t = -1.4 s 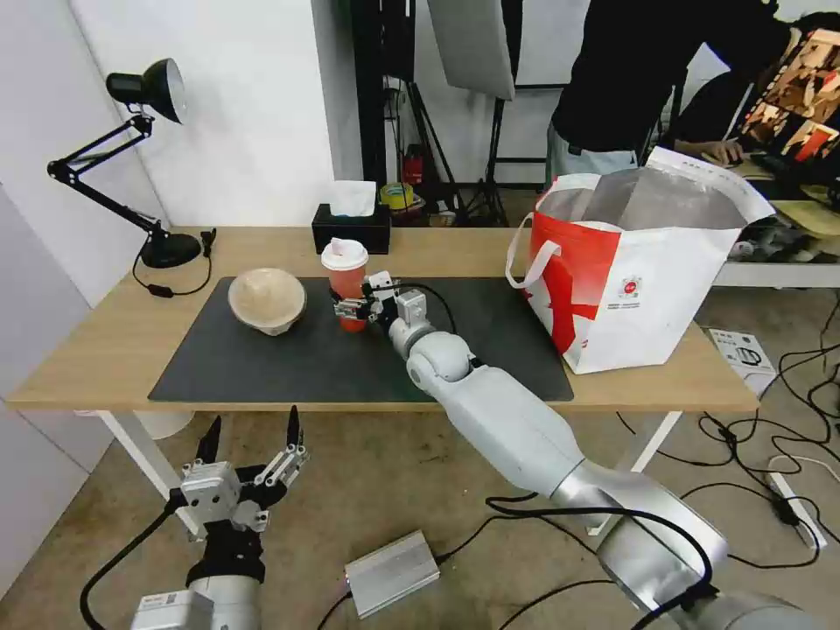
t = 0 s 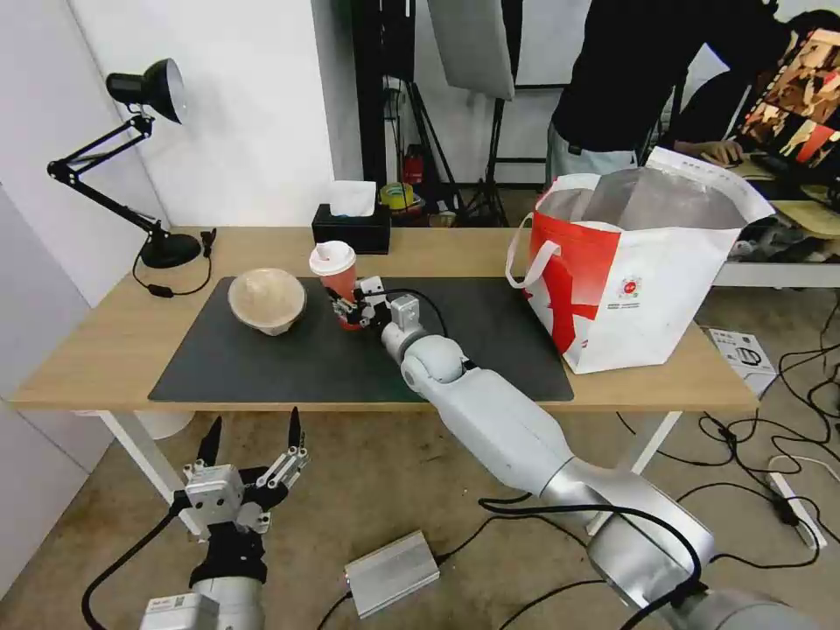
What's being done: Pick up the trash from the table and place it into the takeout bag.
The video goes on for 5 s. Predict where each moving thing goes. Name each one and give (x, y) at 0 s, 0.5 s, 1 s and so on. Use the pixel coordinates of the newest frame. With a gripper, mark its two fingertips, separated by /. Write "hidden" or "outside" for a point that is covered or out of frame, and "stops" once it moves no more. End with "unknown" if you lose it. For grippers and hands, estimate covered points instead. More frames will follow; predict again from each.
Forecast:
pink cup with white lid and straw: (340, 283) (354, 269) (369, 255) (383, 240) (411, 207) (463, 171) (522, 139) (570, 118) (606, 113) (626, 128) (637, 153)
robot's right gripper: (351, 282)/(329, 290) (354, 279)/(351, 281) (369, 264)/(367, 265) (381, 239)/(380, 240) (407, 209)/(405, 209) (459, 174)/(458, 174) (508, 148)/(507, 149) (557, 126)/(555, 126) (591, 121)/(590, 121) (616, 132)/(615, 132) (627, 158)/(626, 158)

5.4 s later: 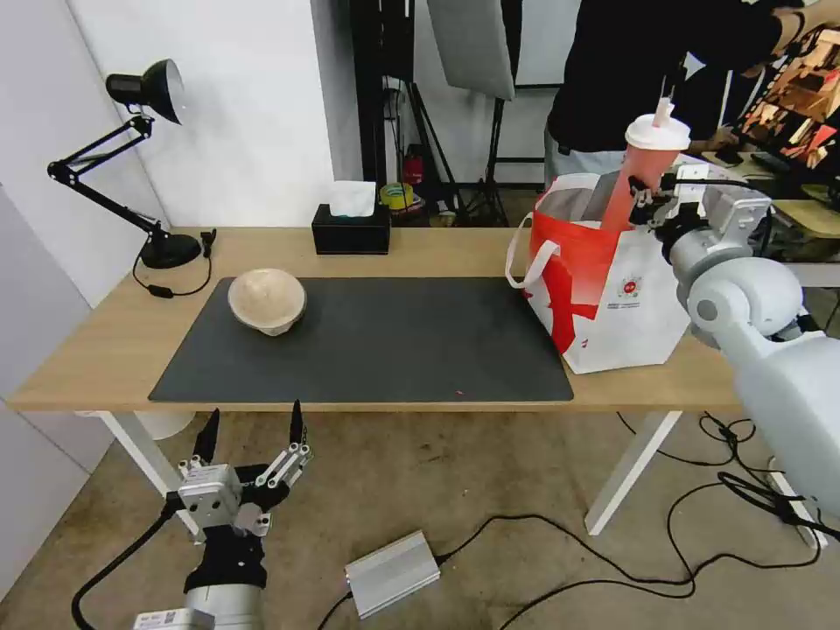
pink cup with white lid and straw: (642, 176) (634, 201) hidden hidden hidden hidden hidden hidden hidden hidden hidden
robot's right gripper: (635, 180)/(633, 180) (652, 186)/(622, 184) (672, 190)/(610, 187) (680, 187)/(614, 186) (668, 172)/(589, 174) (646, 230)/(564, 233) (659, 281)/(575, 281) (635, 350)/(557, 349) (617, 383)/(543, 384) (606, 407)/(534, 409) (603, 412)/(531, 414)

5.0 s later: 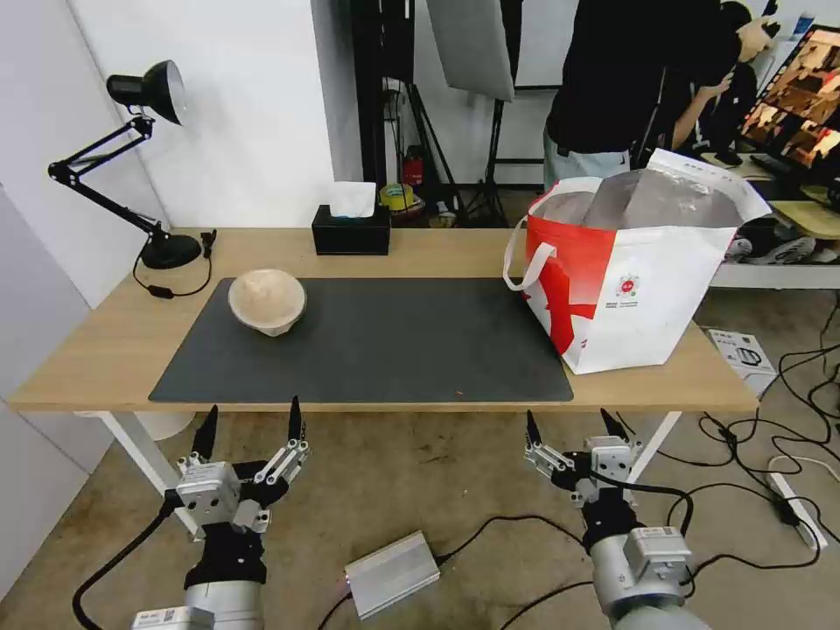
robot's left gripper: (213, 413)/(297, 401) (213, 413)/(297, 401) (198, 404)/(282, 389) (183, 399)/(256, 371) (206, 410)/(251, 368) (217, 395)/(249, 350) (231, 386)/(254, 338) (227, 383)/(249, 334) (228, 363)/(249, 314) (239, 349)/(258, 301) (239, 346)/(259, 298)

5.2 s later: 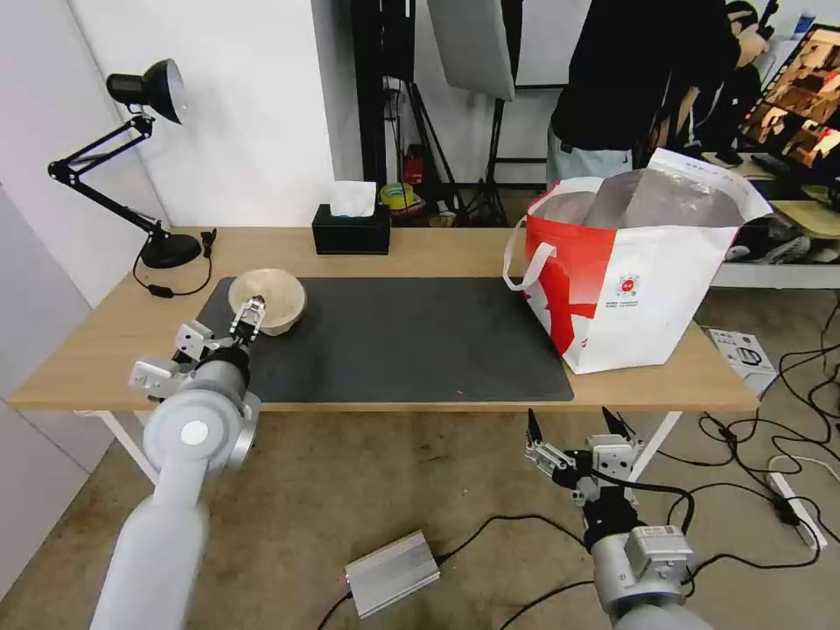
robot's left gripper: (240, 343)/(260, 296) (250, 328)/(269, 281) (247, 322)/(266, 275) (232, 329)/(252, 281) (240, 336)/(260, 288) (249, 337)/(269, 290) (256, 339)/(276, 293) (262, 337)/(282, 292) (272, 329)/(291, 285) (268, 327)/(287, 283) (269, 318)/(281, 291)

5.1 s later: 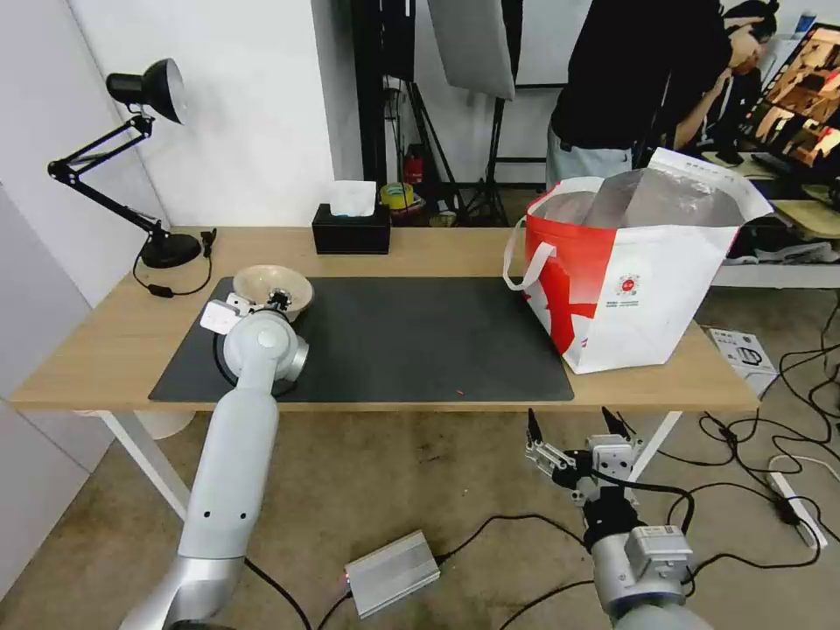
beige paper bowl: (273, 295) (276, 293) (277, 286) (285, 249) (330, 192) (402, 130) (481, 96) (557, 100) (614, 115) (626, 143) (614, 157)
robot's left gripper: (271, 315)/(280, 294) (269, 312)/(269, 311) (266, 310)/(266, 310) (270, 281)/(270, 281) (306, 217)/(306, 217) (375, 166)/(376, 166) (466, 133)/(466, 133) (532, 136)/(532, 136) (580, 153)/(581, 153) (586, 175)/(586, 175) (575, 185)/(576, 185)

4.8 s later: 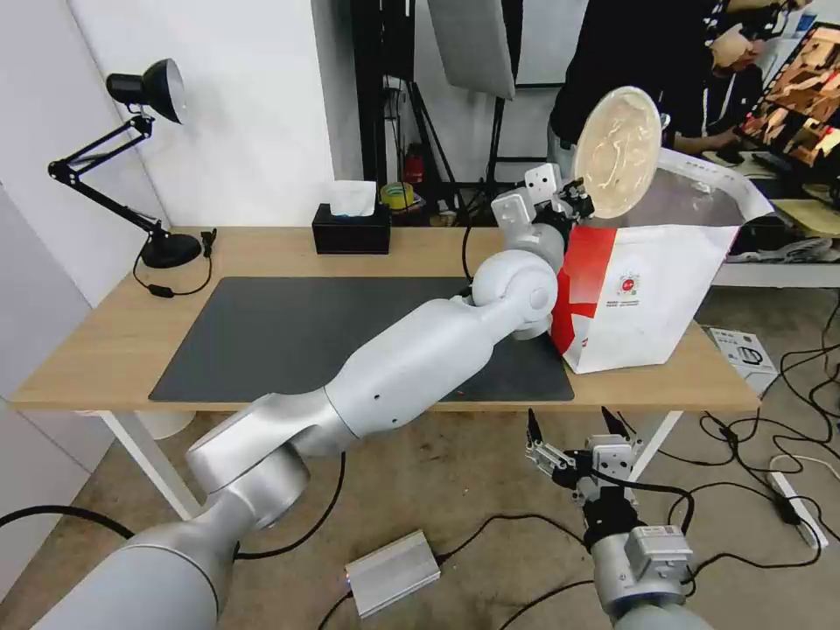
beige paper bowl: (617, 152) (610, 164) (623, 176) hidden hidden hidden hidden hidden hidden hidden hidden
robot's left gripper: (579, 181)/(580, 181) (574, 189)/(575, 189) (584, 200)/(584, 200) (583, 197)/(589, 197) (563, 191)/(612, 192) (525, 168)/(594, 167) (453, 186)/(517, 180) (402, 238)/(464, 234) (356, 280)/(418, 275) (251, 344)/(323, 336) (207, 403)/(287, 391)

